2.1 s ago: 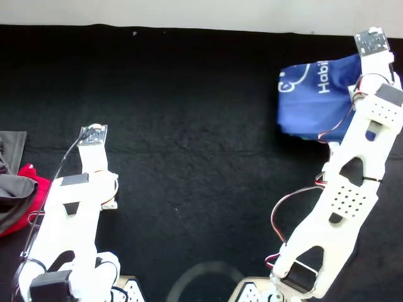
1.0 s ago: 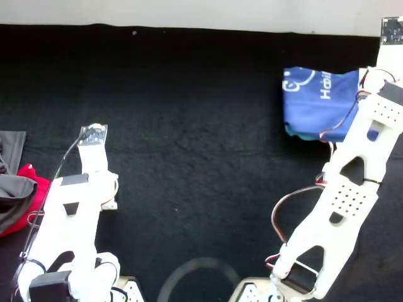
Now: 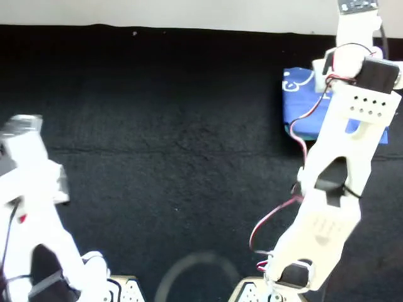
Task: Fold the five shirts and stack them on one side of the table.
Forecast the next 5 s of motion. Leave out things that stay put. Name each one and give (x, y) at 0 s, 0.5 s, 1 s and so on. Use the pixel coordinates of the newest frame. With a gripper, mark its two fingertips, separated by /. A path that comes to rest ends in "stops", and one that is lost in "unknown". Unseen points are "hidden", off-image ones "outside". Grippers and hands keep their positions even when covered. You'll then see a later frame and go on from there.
gray printed shirt: (11, 182) (11, 182) (13, 180) (16, 176) (39, 167) (123, 153) (135, 188) (120, 196) (120, 196) (120, 197) (135, 189)
red shirt: (22, 199) (22, 199) (22, 198) (22, 197) (22, 194) (24, 185) stops
left gripper: (50, 186)/(31, 191) outside outside outside (34, 139)/(29, 138) (92, 108)/(88, 105) (67, 138)/(62, 137) (31, 191)/(26, 192) (33, 191)/(28, 192) (33, 191)/(28, 192) (52, 180)/(47, 180)
right gripper: (328, 72)/(355, 74) (294, 110)/(322, 104) (276, 137)/(303, 127) (280, 146)/(303, 138) (285, 160)/(304, 156) (292, 191)/(303, 189) (276, 193)/(290, 189) (217, 190)/(236, 181) (185, 201)/(201, 188) (189, 194)/(194, 191) (232, 160)/(237, 158)

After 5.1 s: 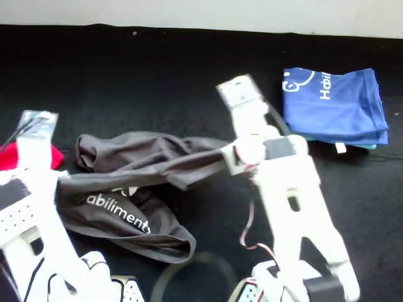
gray printed shirt: (139, 187) (161, 151) (165, 145) (172, 142) (198, 120) (206, 137) (214, 154) (222, 164) (230, 171) (211, 190) (196, 158)
left gripper: (55, 178)/(50, 178) (68, 109)/(63, 108) (74, 100)/(69, 98) (69, 100)/(64, 98) (36, 80)/(30, 78) (32, 102)/(24, 98) (28, 123)/(19, 117) (25, 131)/(15, 123) (23, 129)/(11, 119) (22, 130)/(14, 124) (73, 98)/(68, 96)
right gripper: (241, 154)/(246, 152) (319, 94)/(325, 94) (334, 80)/(341, 80) (342, 72)/(349, 71) (372, 43)/(382, 41) outside outside outside outside outside (335, 56)/(343, 55)

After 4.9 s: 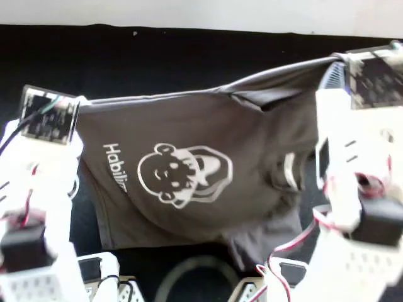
gray printed shirt: (198, 164) (186, 137) (186, 145) (188, 163) (190, 171) (191, 175) (192, 179) stops
left gripper: (74, 108)/(69, 107) (69, 55)/(64, 54) (86, 62)/(81, 61) (96, 107)/(91, 105) (100, 138)/(95, 136) (102, 166)/(97, 164) (105, 190)/(98, 188) (110, 198)/(94, 192) (108, 186)/(89, 180) (102, 160)/(83, 156) (100, 144)/(89, 143)
right gripper: (339, 61)/(347, 59) (320, 38)/(327, 36) (277, 55)/(283, 54) (271, 89)/(277, 88) (272, 132)/(278, 131) (275, 178)/(281, 176) (277, 215)/(284, 213) (277, 219)/(288, 215) (269, 198)/(284, 193) (255, 161)/(275, 156) (241, 144)/(260, 138)

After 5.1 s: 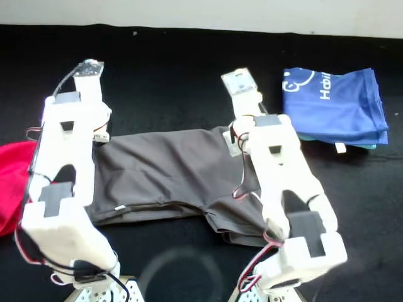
gray printed shirt: (192, 179) (187, 176) (184, 172) stops
left gripper: (100, 142)/(91, 142) (82, 134)/(77, 135) (80, 120)/(70, 121) (83, 112)/(65, 115) (88, 114)/(70, 117) (93, 116)/(74, 118) (95, 123)/(76, 124) (94, 130)/(78, 130) (94, 127)/(83, 128) (87, 127)/(81, 129) (84, 127)/(77, 128)
right gripper: (238, 141)/(257, 136) (249, 131)/(256, 130) (250, 124)/(262, 122) (245, 123)/(263, 119) (245, 126)/(258, 123) (244, 129)/(253, 127) (244, 131)/(250, 129) (244, 131)/(250, 129) (244, 131)/(250, 129) (247, 132)/(254, 130) (254, 131)/(260, 130)

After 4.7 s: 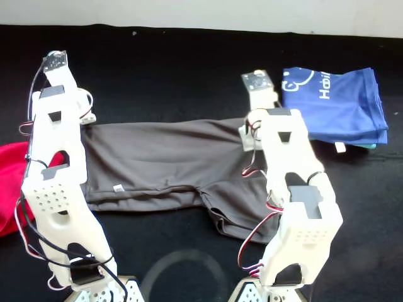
left gripper: (87, 128)/(81, 130) (82, 126)/(74, 128) (92, 127)/(82, 129) (82, 122)/(70, 125) (70, 117)/(54, 121) (73, 134)/(54, 138) (90, 167)/(71, 165) (95, 194)/(79, 193) (94, 200)/(86, 199) (94, 201)/(87, 201) (94, 203)/(87, 203)
right gripper: (254, 131)/(261, 130) (253, 131)/(259, 130) (247, 131)/(254, 130) (250, 117)/(261, 115) (251, 99)/(269, 96) (253, 93)/(273, 88) (242, 106)/(264, 99) (237, 175)/(256, 169) (241, 204)/(256, 199) (241, 207)/(257, 201) (241, 210)/(257, 203)

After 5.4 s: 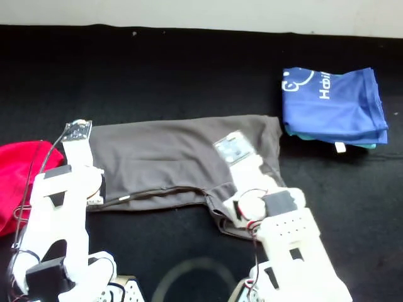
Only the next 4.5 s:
left gripper: (94, 204)/(88, 204) (94, 204)/(88, 204) (94, 204)/(88, 204) (94, 204)/(88, 204) (94, 204)/(88, 204) (95, 203)/(89, 203) (99, 202)/(93, 201) (104, 204)/(98, 203) (100, 204)/(94, 203) (101, 206)/(95, 205)
right gripper: (241, 213)/(258, 204) (231, 215)/(244, 207) (220, 217)/(229, 210) (218, 215)/(225, 210) (239, 213)/(245, 208) (264, 213)/(271, 210) (268, 212)/(275, 208) (242, 211)/(250, 207) (241, 228)/(248, 224) (243, 225)/(250, 220)

